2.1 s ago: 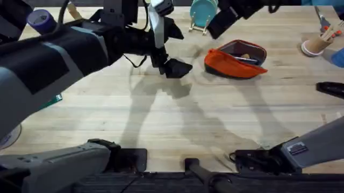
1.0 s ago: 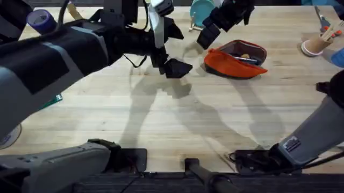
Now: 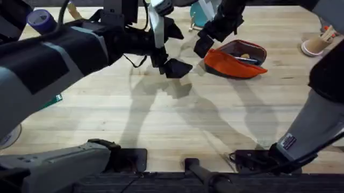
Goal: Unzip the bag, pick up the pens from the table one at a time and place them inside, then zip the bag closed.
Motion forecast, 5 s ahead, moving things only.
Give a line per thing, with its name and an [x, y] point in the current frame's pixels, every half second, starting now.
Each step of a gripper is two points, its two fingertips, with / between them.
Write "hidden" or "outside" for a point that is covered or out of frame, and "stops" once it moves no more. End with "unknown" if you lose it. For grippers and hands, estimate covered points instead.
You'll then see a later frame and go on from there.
robot's right gripper: [203, 55]/[220, 40] [202, 59]/[218, 46] [204, 58]/[216, 49] [208, 54]/[210, 53] [209, 53]/[209, 53] [209, 53]/[209, 53] [211, 49]/[211, 49] [211, 48]/[211, 48] stops

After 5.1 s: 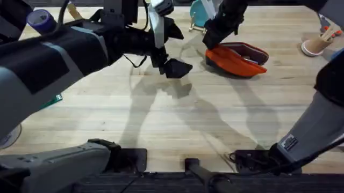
robot's right gripper: [210, 47]/[212, 46] [202, 46]/[222, 32] [202, 46]/[222, 32] [203, 25]/[226, 10] [203, 26]/[225, 10] [200, 35]/[221, 21] [200, 48]/[219, 35] [199, 53]/[217, 41] [199, 52]/[217, 42] [202, 51]/[213, 45] [204, 53]/[210, 49]

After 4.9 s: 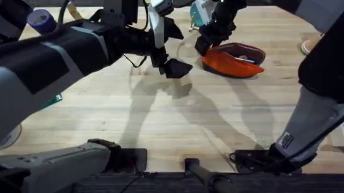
robot's left gripper: [184, 39]/[192, 64] [184, 39]/[192, 64] [184, 39]/[192, 64] [184, 39]/[192, 64] [184, 39]/[192, 64] [184, 39]/[192, 64] [184, 39]/[192, 64] [184, 39]/[192, 64] [184, 39]/[192, 64] [182, 44]/[190, 67] [187, 30]/[194, 55]
robot's right gripper: [204, 53]/[211, 49] [204, 52]/[210, 49] [205, 52]/[208, 50] [204, 52]/[208, 50] [204, 50]/[207, 49] [206, 46]/[206, 46] [207, 41]/[207, 41] stops

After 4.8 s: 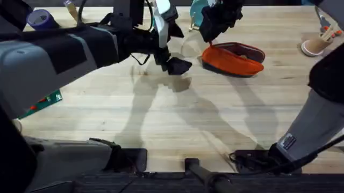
robot's left gripper: [184, 38]/[192, 61] [191, 35]/[196, 58] [192, 41]/[198, 61] [197, 42]/[205, 60] [204, 48]/[211, 66] [209, 45]/[217, 63] [208, 44]/[217, 62] [213, 49]/[217, 59] [214, 54]/[214, 54] stops
robot's right gripper: [207, 39]/[207, 39] [207, 39]/[207, 39] [207, 39]/[207, 39] [207, 39]/[207, 39] [207, 39]/[207, 39] [207, 39]/[207, 39] [207, 39]/[207, 39] [207, 39]/[207, 39] [208, 41]/[208, 41] [213, 42]/[213, 42] [221, 46]/[221, 46]

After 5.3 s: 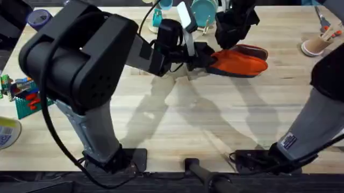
robot's left gripper: [217, 56]/[217, 56] [216, 56]/[216, 56] [216, 56]/[216, 56] [216, 56]/[216, 56] [216, 56]/[216, 56] [216, 56]/[216, 56] [216, 56]/[216, 56] [216, 56]/[216, 56] [216, 56]/[216, 56] [212, 46]/[220, 64] [200, 42]/[207, 60]
robot's right gripper: [227, 46]/[227, 46] [241, 34]/[241, 34] [251, 32]/[253, 31] [241, 33]/[279, 32] [277, 17]/[324, 20] [244, 42]/[276, 46] [215, 56]/[240, 58] [204, 54]/[226, 58] [207, 54]/[227, 60] stops

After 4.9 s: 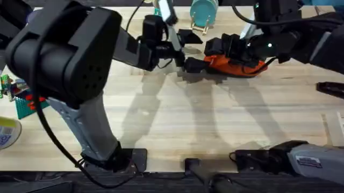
robot's left gripper: [203, 43]/[210, 61] [200, 44]/[204, 62] [194, 47]/[197, 64] [195, 47]/[197, 64] [195, 47]/[197, 64] [201, 49]/[204, 67] [214, 50]/[220, 69] [213, 51]/[219, 66] [217, 58]/[217, 59] stops
robot's right gripper: [209, 54]/[229, 61] [209, 53]/[229, 60] [204, 54]/[220, 60] [209, 55]/[215, 58] [212, 57]/[212, 57] [218, 49]/[218, 49] [218, 50]/[218, 50] [218, 50]/[218, 50] [224, 55]/[224, 55] [234, 53]/[234, 53] [253, 52]/[253, 52]

